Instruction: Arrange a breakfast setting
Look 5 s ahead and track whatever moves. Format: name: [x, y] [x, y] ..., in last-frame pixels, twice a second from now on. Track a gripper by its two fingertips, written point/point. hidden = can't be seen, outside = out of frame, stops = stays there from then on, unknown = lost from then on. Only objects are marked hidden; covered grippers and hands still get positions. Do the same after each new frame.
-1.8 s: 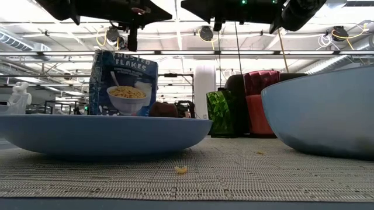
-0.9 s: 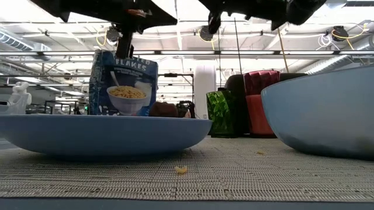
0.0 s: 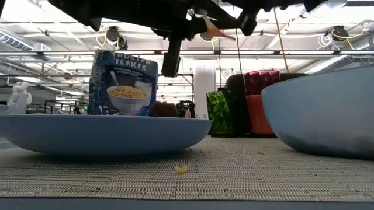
metal spoon with orange handle: [210, 25] [208, 34] [207, 37] [206, 38] [206, 38] [206, 38] [215, 37] [223, 35] [231, 32] [239, 33] [247, 33]
robot's left gripper: [238, 23]/[238, 23] [237, 30]/[237, 30] [237, 31]/[237, 31] [237, 32]/[237, 32] [237, 32]/[237, 32] [237, 32]/[237, 32] [237, 33]/[237, 33] [236, 33]/[237, 33] [235, 39]/[240, 23] [237, 35]/[242, 19] [234, 47]/[239, 31]
robot's right gripper: outside outside/[232, 2] outside/[217, 14] [211, 12]/[205, 34] [209, 11]/[204, 28] [205, 16]/[202, 28] [203, 21]/[203, 22] [203, 21]/[203, 22] [206, 15]/[206, 15] [239, 17]/[239, 17] [259, 28]/[259, 28]

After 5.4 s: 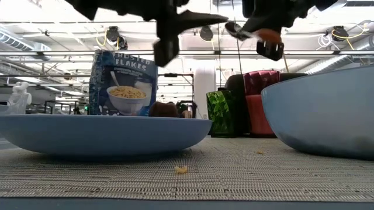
metal spoon with orange handle: [253, 33] [237, 79] [239, 122] [242, 126] [251, 133] [254, 136] [257, 139] [258, 143] stops
robot's left gripper: [227, 19]/outside [176, 11]/outside [168, 13]/[171, 0] [168, 14]/[170, 2] [168, 14]/[170, 2] [168, 14]/[170, 2] [168, 14]/[170, 2] [168, 14]/[170, 2] [168, 14]/[170, 2] outside outside
robot's right gripper: [241, 35]/[241, 35] [228, 64]/[228, 64] [228, 95]/[228, 95] [229, 101]/[229, 101] [240, 115]/[241, 116] [245, 127]/[245, 127] [239, 123]/[240, 125] [238, 123]/[239, 124] [238, 116]/[239, 118] [239, 47]/[239, 50] outside

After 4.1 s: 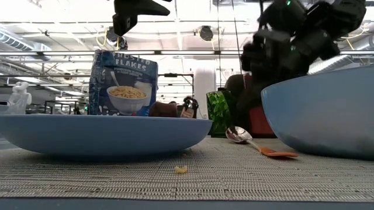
robot's left gripper: [168, 14]/[171, 1] outside outside outside outside [87, 32]/[86, 27] [93, 53]/[95, 50] [97, 56]/[97, 52] [90, 53]/[85, 48] stops
robot's right gripper: [237, 108]/[238, 110] [244, 32]/[243, 35] outside outside outside outside outside outside outside outside outside

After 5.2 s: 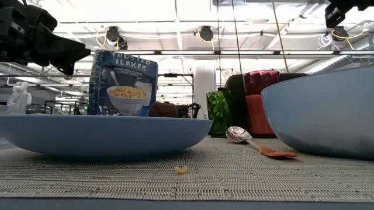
robot's right gripper: outside outside [310, 3]/[308, 5] [292, 33]/[291, 35] [291, 45]/[290, 47] [290, 54]/[288, 56] [290, 59]/[289, 60] stops

